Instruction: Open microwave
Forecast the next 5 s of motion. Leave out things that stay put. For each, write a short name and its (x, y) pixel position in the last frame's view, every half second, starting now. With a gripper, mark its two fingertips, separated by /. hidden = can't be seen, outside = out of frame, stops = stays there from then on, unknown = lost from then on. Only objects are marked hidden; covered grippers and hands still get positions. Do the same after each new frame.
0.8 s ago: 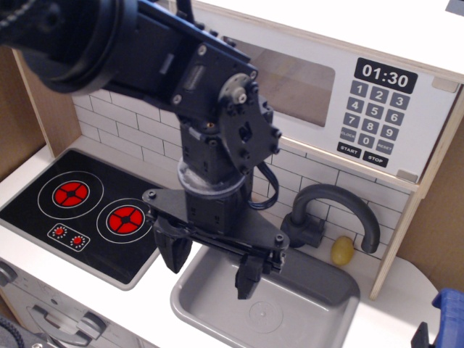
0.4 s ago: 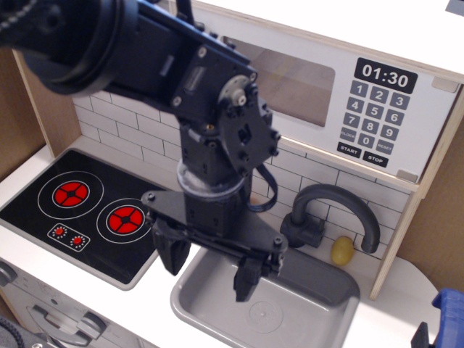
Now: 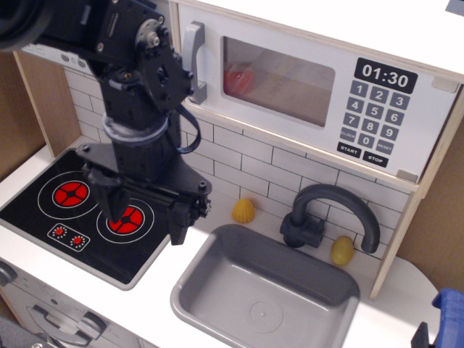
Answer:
white microwave door: (310, 93) (310, 93) (310, 93) (310, 93) (310, 93) (310, 93) (310, 94) (300, 104) stops
black robot gripper: (114, 221)/(177, 244) (130, 147)/(182, 167) (156, 100)/(202, 117) (165, 79)/(212, 93) (153, 72)/(200, 84) (166, 75)/(192, 82) (173, 78)/(191, 84) (133, 125)/(168, 139) (72, 132)/(124, 141) (59, 98)/(114, 100) (95, 84)/(148, 84)

